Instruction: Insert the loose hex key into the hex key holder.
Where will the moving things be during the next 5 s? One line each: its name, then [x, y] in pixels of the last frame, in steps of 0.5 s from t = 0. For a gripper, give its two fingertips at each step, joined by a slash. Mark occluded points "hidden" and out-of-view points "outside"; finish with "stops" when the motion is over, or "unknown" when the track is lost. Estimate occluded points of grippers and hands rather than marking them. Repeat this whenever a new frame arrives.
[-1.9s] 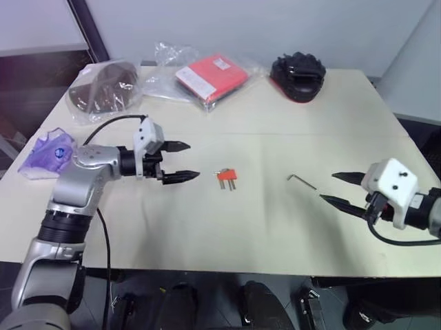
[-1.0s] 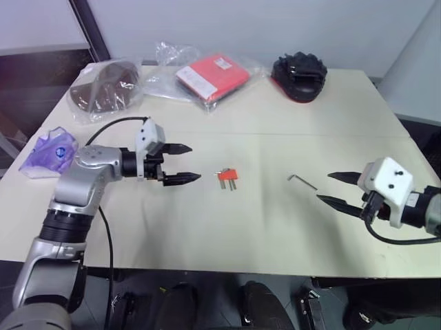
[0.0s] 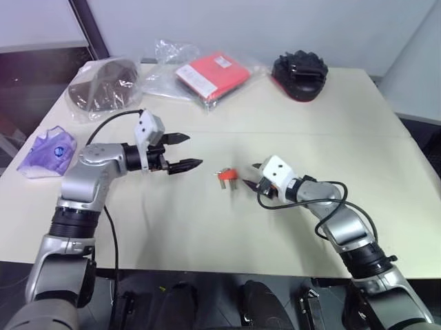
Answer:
orange hex key holder with keys: [227, 177] [225, 177] [220, 177] [217, 178] [214, 179] [226, 163] [242, 143] [240, 144] [237, 149] [234, 155] [234, 154]
left gripper: [191, 138]/[203, 161] [190, 140]/[203, 163] [190, 138]/[205, 161] [191, 137]/[206, 160] [192, 135]/[207, 159] [200, 136]/[213, 160] [211, 136]/[222, 160] [221, 133]/[230, 159] [229, 136]/[235, 164] [236, 138]/[241, 168] [237, 141]/[242, 164]
right gripper: [252, 165]/[241, 179] [242, 169]/[232, 182] [232, 171]/[223, 185] [226, 172]/[219, 184] [221, 174]/[216, 183] [234, 158]/[231, 167] [250, 137]/[250, 147] [249, 137]/[250, 148] [247, 142]/[248, 153] [244, 146]/[246, 159] [245, 146]/[246, 163]

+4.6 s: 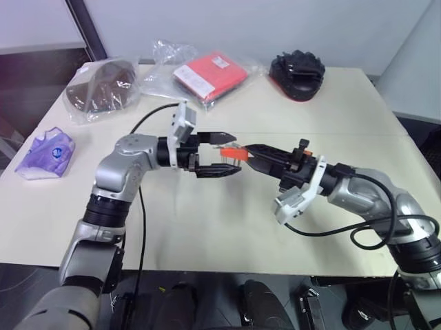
orange hex key holder with keys: [234, 155] [235, 154] [236, 153] [236, 151] [232, 152] [231, 152] [231, 152] [230, 153] [232, 149] [239, 135] [246, 129]
metal hex key: hidden hidden hidden hidden [300, 181] [300, 181] [299, 180] [298, 180] [291, 159] [271, 90] [260, 90]
left gripper: [237, 139]/[242, 168] [238, 142]/[242, 163] [238, 145]/[241, 158] [237, 147]/[240, 154] [233, 148]/[236, 155] [233, 149]/[236, 155] [232, 149]/[235, 156] [232, 149]/[234, 156] [233, 146]/[236, 153] [241, 132]/[244, 138] [248, 126]/[250, 132]
right gripper: [244, 146]/[246, 159] [245, 146]/[246, 164] [247, 146]/[245, 169] [262, 149]/[256, 176] [315, 157]/[291, 175] [311, 173]/[293, 185] [304, 173]/[292, 181] [296, 173]/[291, 177] [289, 151]/[286, 153] [275, 73]/[271, 75] [264, 74]/[260, 76]

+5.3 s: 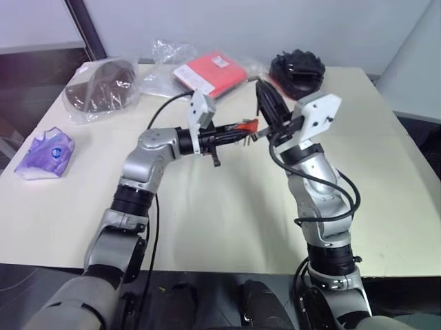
orange hex key holder with keys: [247, 129] [247, 129] [248, 129] [248, 128] [248, 128] [249, 126] [251, 134] [260, 163] [260, 183] [255, 189] [257, 188]
metal hex key: [257, 94] [257, 97] [256, 100] [257, 103] [258, 105] [258, 116] [259, 135] [267, 164] [266, 184] [262, 190] [264, 190]
left gripper: [248, 126]/[251, 132] [249, 126]/[252, 132] [249, 126]/[252, 132] [249, 126]/[252, 131] [249, 125]/[252, 130] [250, 124]/[253, 129] [253, 132]/[255, 137] [263, 160]/[265, 164] [265, 180]/[268, 184] [246, 174]/[254, 182] [220, 152]/[233, 171]
right gripper: [260, 79]/[256, 81] [260, 82]/[256, 84] [259, 85]/[255, 87] [261, 88]/[257, 90] [262, 91]/[258, 93] [274, 97]/[254, 105] [303, 136]/[270, 150] [324, 160]/[291, 174] [327, 163]/[292, 178] [323, 170]/[291, 189] [326, 183]/[300, 209]

